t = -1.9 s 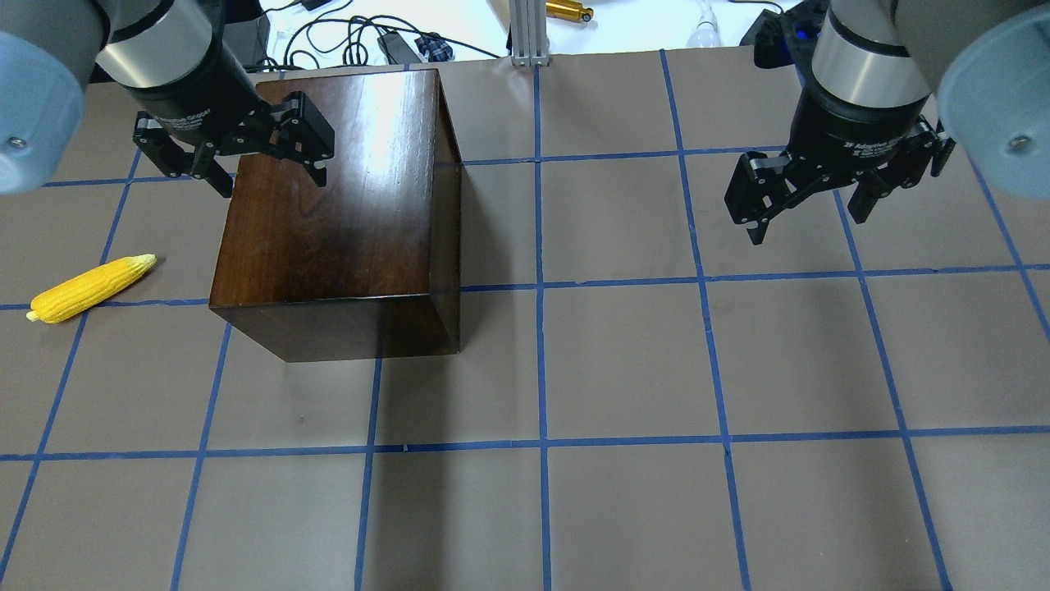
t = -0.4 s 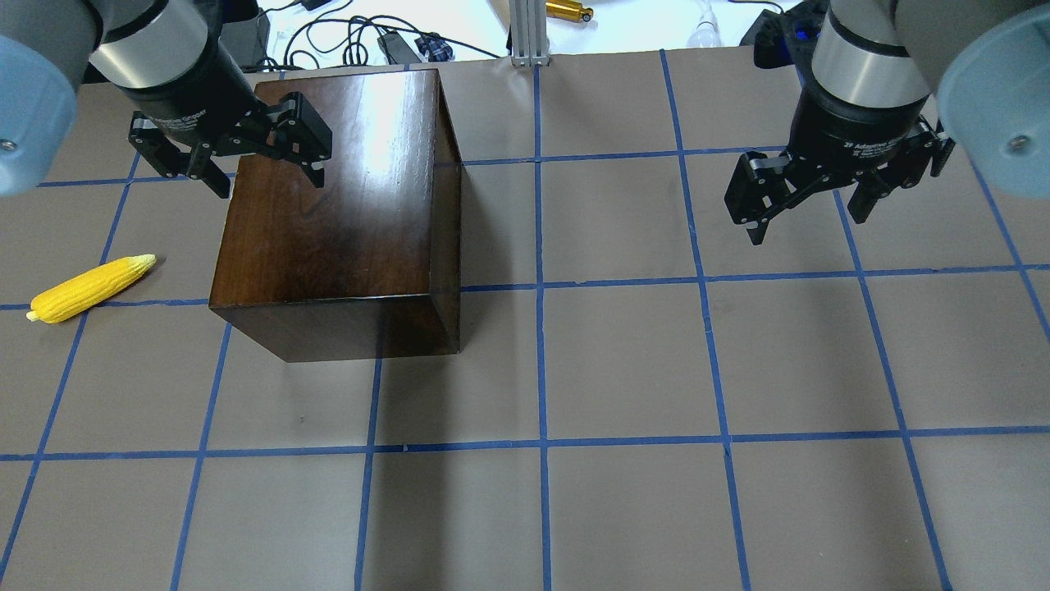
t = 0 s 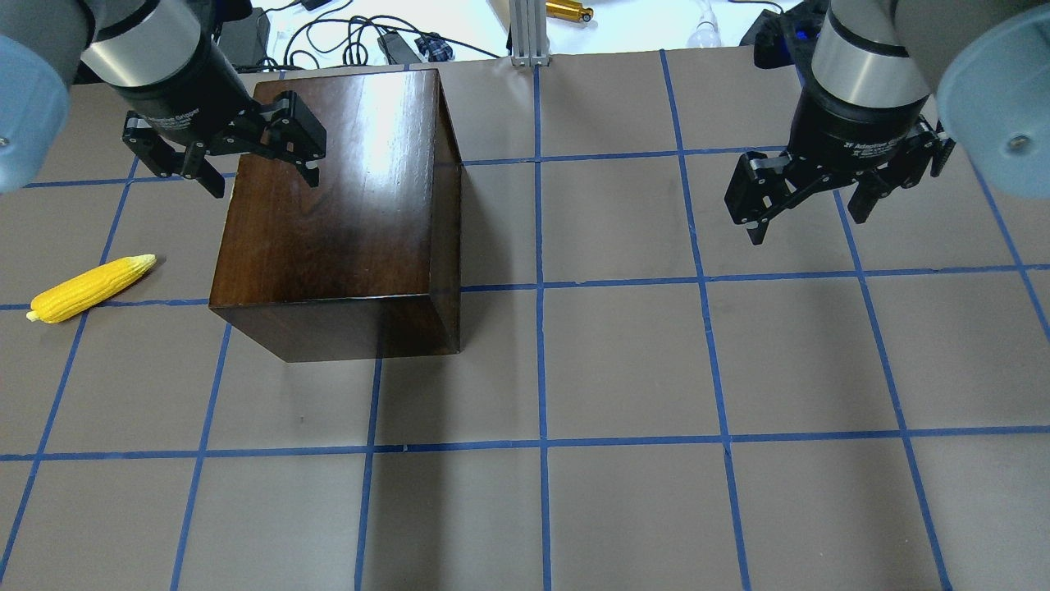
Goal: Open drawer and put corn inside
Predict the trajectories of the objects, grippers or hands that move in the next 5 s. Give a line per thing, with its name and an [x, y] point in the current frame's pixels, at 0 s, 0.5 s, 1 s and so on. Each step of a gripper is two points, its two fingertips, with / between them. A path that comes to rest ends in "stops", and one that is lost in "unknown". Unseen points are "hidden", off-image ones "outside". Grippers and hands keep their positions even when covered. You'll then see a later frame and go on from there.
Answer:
robot's left gripper: [225, 189]/[311, 179] [140, 192]/[223, 186] [30, 217]/[111, 206] outside/[57, 231] [44, 251]/[99, 244] [114, 237]/[155, 222] [160, 217]/[196, 200] [187, 215]/[223, 199] [200, 218]/[236, 203] [208, 225]/[243, 210] [214, 230]/[248, 215]

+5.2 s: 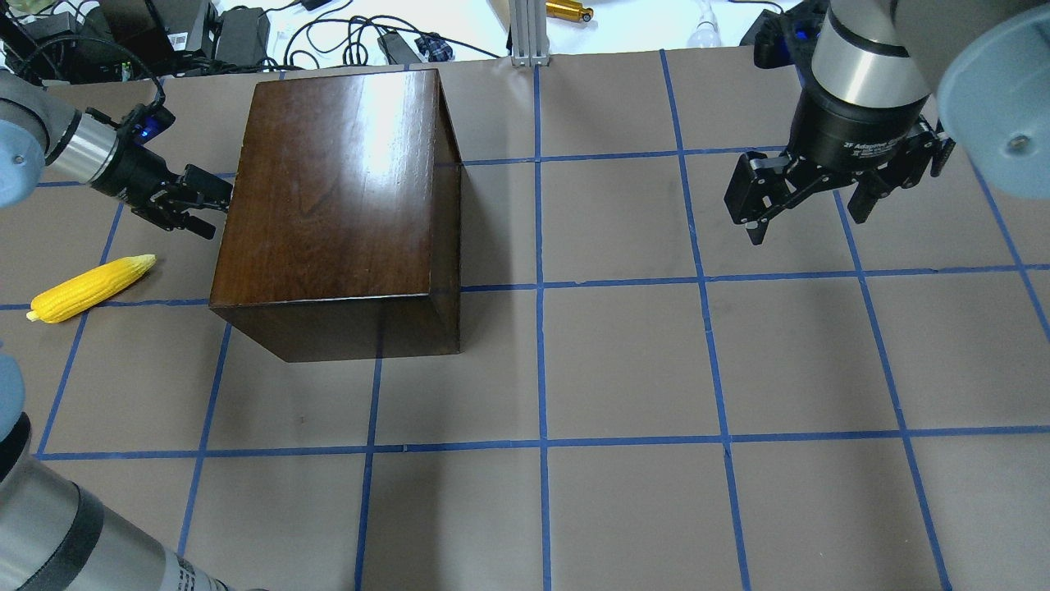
wooden drawer: hidden [323, 212] [315, 212] [298, 214] [280, 216] [267, 217] [256, 219] [246, 220] [236, 222] stops
robot's left gripper: [216, 233]/[250, 217] [213, 237]/[248, 222] [203, 238]/[239, 225] [185, 244]/[221, 229] [162, 249]/[199, 234] [148, 253]/[186, 238] [135, 256]/[174, 241] [125, 259]/[164, 243] [112, 262]/[152, 245] [93, 248]/[135, 232] [30, 241]/[84, 231]

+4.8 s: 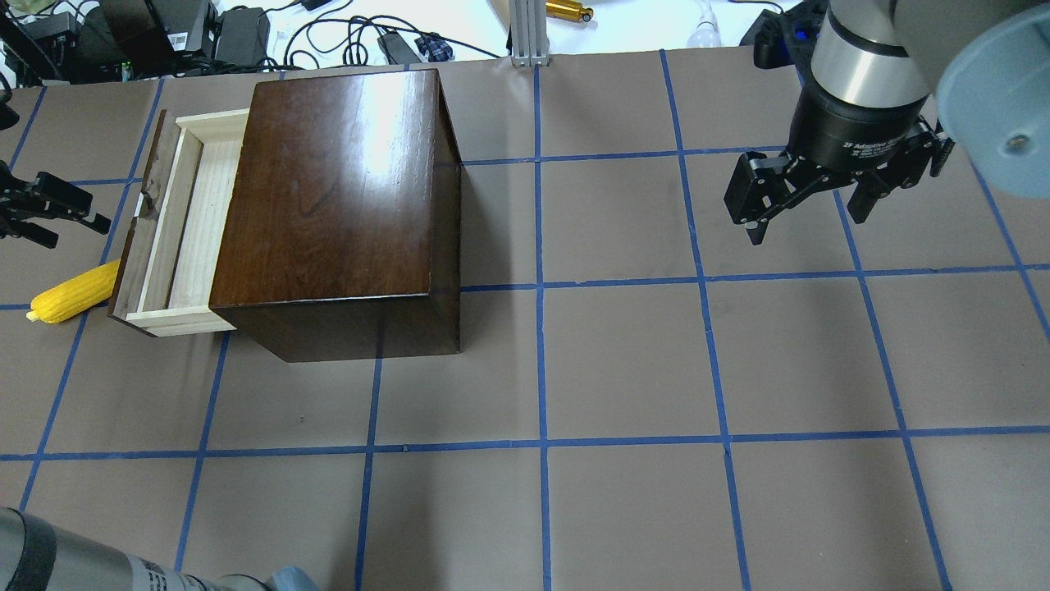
yellow corn cob: [92, 289] [92, 289] [92, 289] [92, 289] [91, 288] [87, 285] [87, 281] [87, 278] [86, 278] [83, 275] [72, 266]
robot's left gripper: [61, 242]/[109, 228] [2, 244]/[61, 238] [5, 251]/[63, 249] [20, 270]/[74, 271] [41, 282]/[91, 285] [55, 289]/[103, 292] [61, 292]/[109, 294] [64, 294]/[112, 296] [76, 296]/[107, 298] [80, 296]/[102, 297] [75, 289]/[95, 290]

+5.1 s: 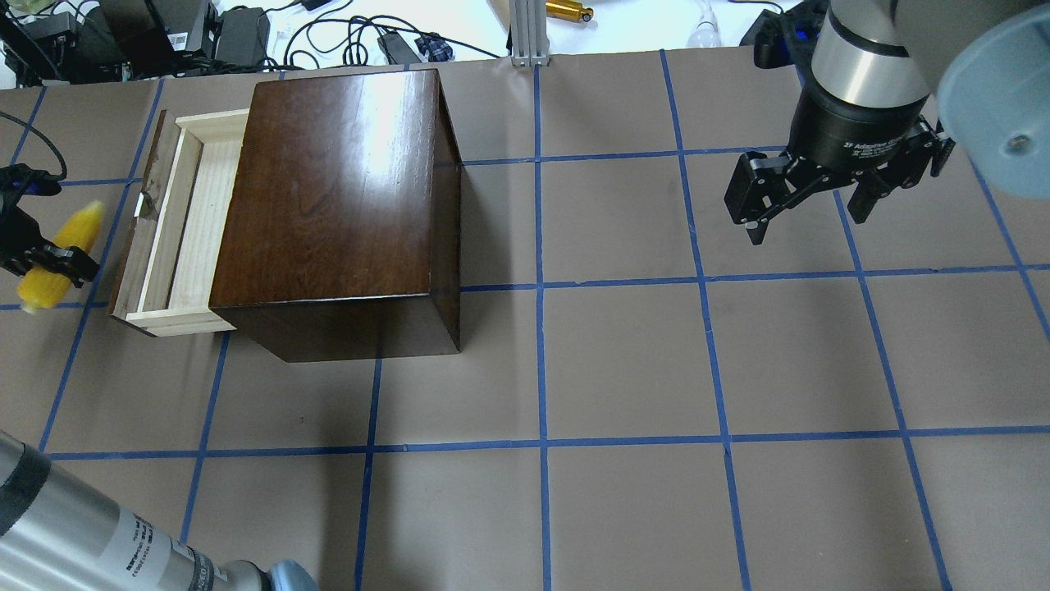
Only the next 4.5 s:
yellow corn cob: [61, 258] [29, 221] [46, 188] [123, 168] [159, 172] [173, 194] [186, 223] [190, 231] stops
robot's left gripper: [73, 285]/[88, 286] [42, 256]/[44, 257] [56, 222]/[59, 223] [153, 200]/[156, 199] [186, 212]/[190, 212] [155, 205]/[207, 203] [134, 191]/[201, 189] [171, 173]/[248, 169] [225, 177]/[307, 179] [248, 182]/[330, 187]

